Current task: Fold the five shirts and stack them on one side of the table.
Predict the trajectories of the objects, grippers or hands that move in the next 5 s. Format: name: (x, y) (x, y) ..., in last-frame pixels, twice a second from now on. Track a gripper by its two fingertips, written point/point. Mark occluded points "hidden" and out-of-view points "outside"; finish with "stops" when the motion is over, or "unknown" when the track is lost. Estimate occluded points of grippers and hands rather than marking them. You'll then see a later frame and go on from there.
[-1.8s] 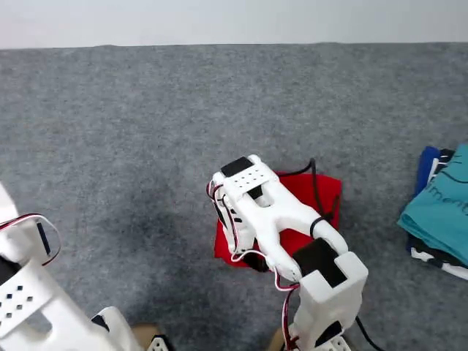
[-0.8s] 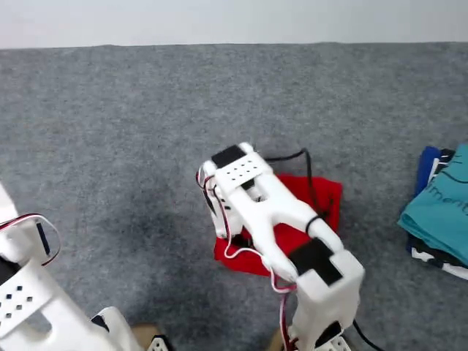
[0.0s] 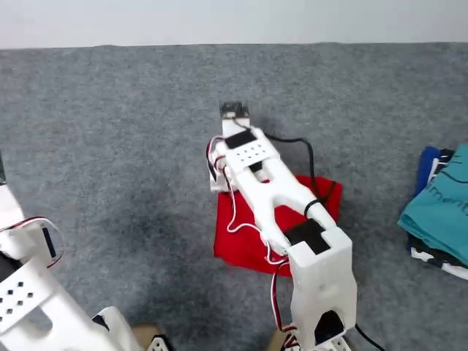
red folded shirt: (277, 224) (277, 224) (277, 224) (277, 224) (278, 209) (282, 182) (279, 178) (279, 178) (279, 178) (279, 178) (289, 175)
right gripper: (236, 189)/(247, 187) (272, 198)/(302, 203) (299, 210)/(344, 217) (294, 220)/(335, 223) (300, 206)/(335, 203) (313, 170)/(341, 155) (300, 151)/(332, 149) (280, 152)/(316, 168) (274, 178)/(314, 199) (273, 181)/(306, 198) (284, 178)/(306, 190)

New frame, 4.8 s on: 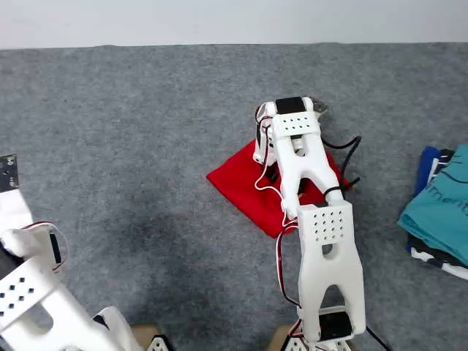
red folded shirt: (279, 178) (303, 172) (326, 166) (349, 161) (428, 162) (441, 189) (450, 205) (450, 205) (446, 202) (446, 198) (454, 195)
right gripper: (273, 181)/(298, 195) (299, 173)/(319, 183) (325, 164)/(340, 171) (351, 155)/(361, 159) (446, 165)/(455, 171) outside outside outside (463, 184)/(467, 197) outside outside

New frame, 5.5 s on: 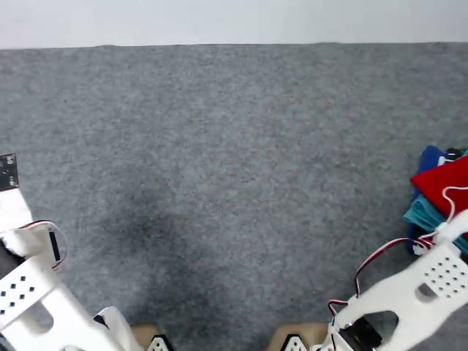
left gripper: (45, 238)/(39, 241) (56, 232)/(50, 234) (67, 225)/(60, 228) (78, 219)/(71, 221) (116, 218)/(110, 220) (136, 228)/(130, 228) (138, 234)/(131, 234) (138, 237)/(131, 237) stops
right gripper: outside outside outside (413, 195)/(422, 199) (351, 218)/(359, 220) (321, 233)/(329, 234) (313, 251)/(321, 250) (313, 254)/(321, 253) stops

